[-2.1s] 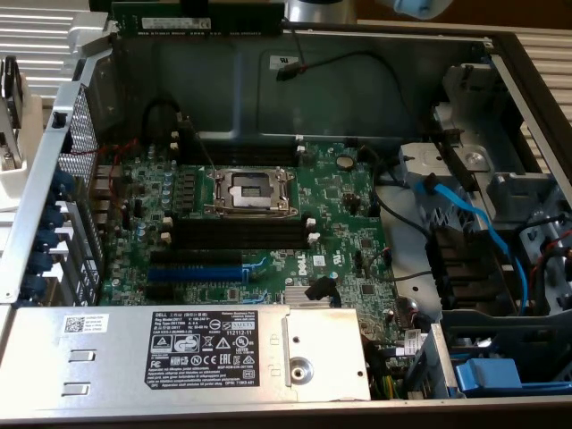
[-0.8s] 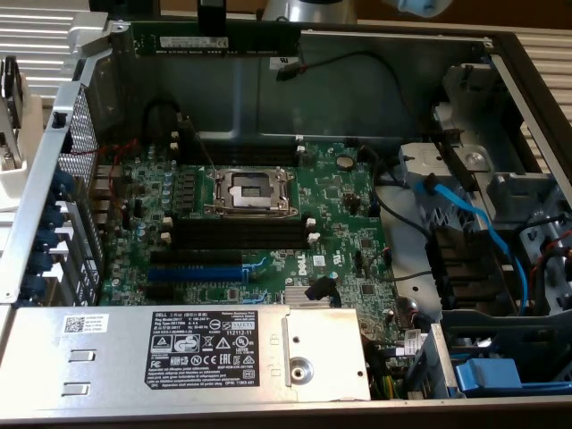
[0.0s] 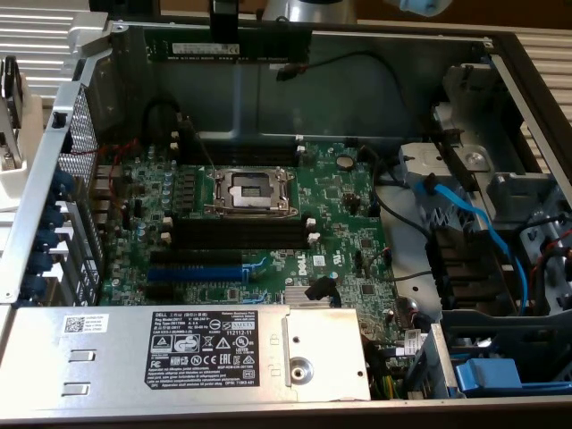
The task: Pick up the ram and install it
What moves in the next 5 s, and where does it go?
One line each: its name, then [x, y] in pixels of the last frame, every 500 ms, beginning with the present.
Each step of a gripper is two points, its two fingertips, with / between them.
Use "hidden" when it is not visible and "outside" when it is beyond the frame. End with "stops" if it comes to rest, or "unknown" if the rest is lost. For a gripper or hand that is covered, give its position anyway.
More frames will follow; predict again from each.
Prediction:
green RAM stick: [227, 46] [229, 52] [231, 58] [232, 62] [232, 62] [232, 63] [232, 66] [232, 68] stops
gripper: [221, 36]/[221, 37] [222, 41]/[222, 43] [224, 49]/[224, 51] [226, 53]/[226, 54] [226, 53]/[226, 54] [226, 53]/[226, 54] [226, 54]/[226, 55] [226, 58]/[226, 60] [226, 62]/[226, 63] stops

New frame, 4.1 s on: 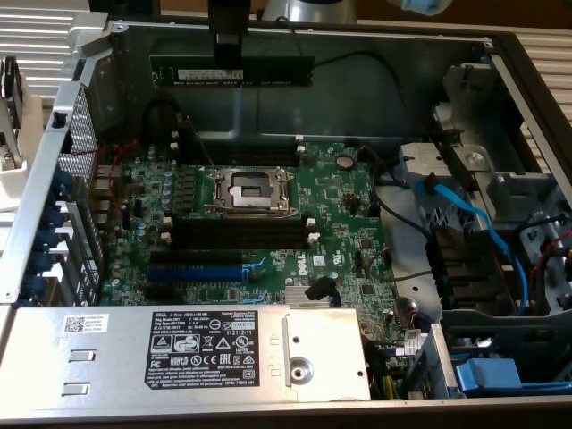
green RAM stick: [232, 72] [232, 72] [232, 73] [232, 74] [232, 75] [232, 77] [232, 80] [232, 83] [233, 87] [234, 91] [235, 99]
gripper: [226, 62]/[226, 63] [226, 62]/[226, 64] [226, 63]/[226, 65] [226, 64]/[226, 66] [226, 65]/[226, 67] [226, 68]/[226, 70] [226, 71]/[226, 73] [226, 74]/[226, 76] [227, 77]/[227, 79] [228, 82]/[228, 84] [229, 91]/[229, 93]

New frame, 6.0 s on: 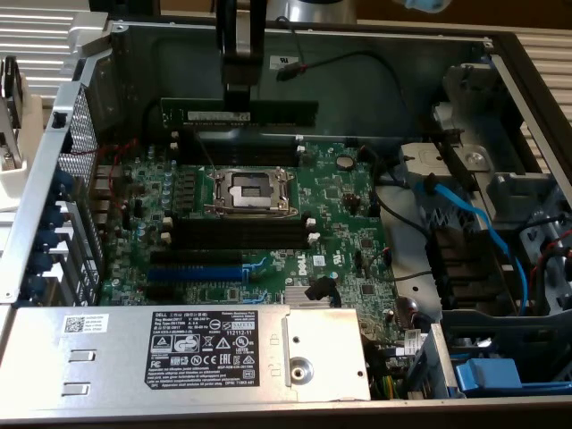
green RAM stick: [240, 114] [240, 118] [240, 122] [240, 125] [240, 130] [240, 137] [240, 144] [240, 150] [242, 156] [243, 167] [246, 175]
gripper: [234, 105]/[234, 107] [234, 111]/[234, 112] [234, 113]/[234, 115] [234, 117]/[234, 118] [234, 121]/[234, 123] [235, 129]/[235, 131] [235, 138]/[235, 139] [235, 143]/[236, 145] [237, 150]/[238, 152] [238, 160]/[239, 161] [242, 169]/[242, 171]

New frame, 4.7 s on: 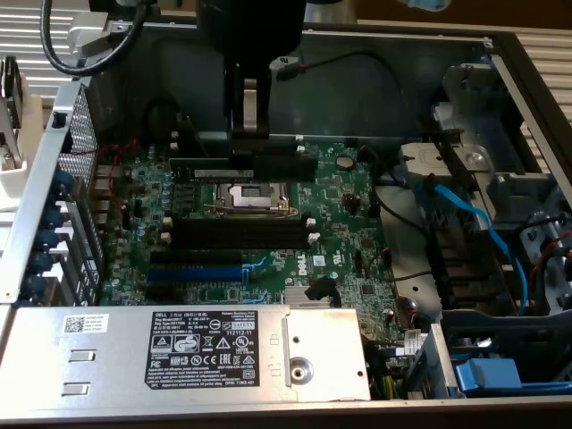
green RAM stick: [244, 171] [247, 177] [248, 182] [247, 184] [247, 183] [246, 185] [245, 190] [243, 194] [241, 197] [241, 199] [241, 203]
gripper: [239, 164]/[239, 166] [243, 171]/[243, 173] [243, 177]/[243, 179] [243, 179]/[243, 180] [243, 176]/[243, 178] [242, 179]/[242, 181] [241, 184]/[241, 186] [238, 189]/[238, 190] [238, 191]/[238, 193] [236, 193]/[236, 195] [236, 197]/[236, 199]

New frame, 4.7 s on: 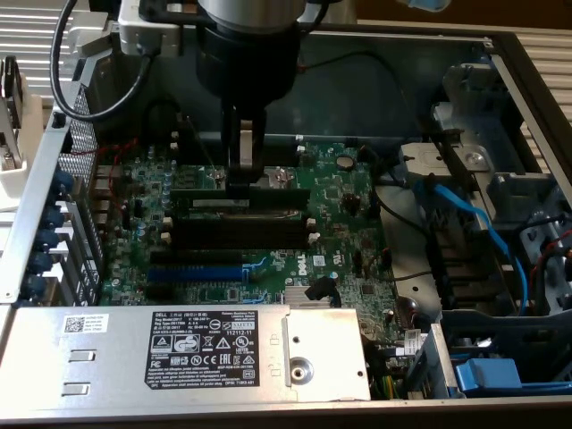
green RAM stick: [240, 200] [241, 204] [241, 208] [241, 212] stops
gripper: [236, 195]/[236, 196] [236, 200]/[236, 202] [237, 205]/[237, 207] [238, 207]/[238, 209] stops

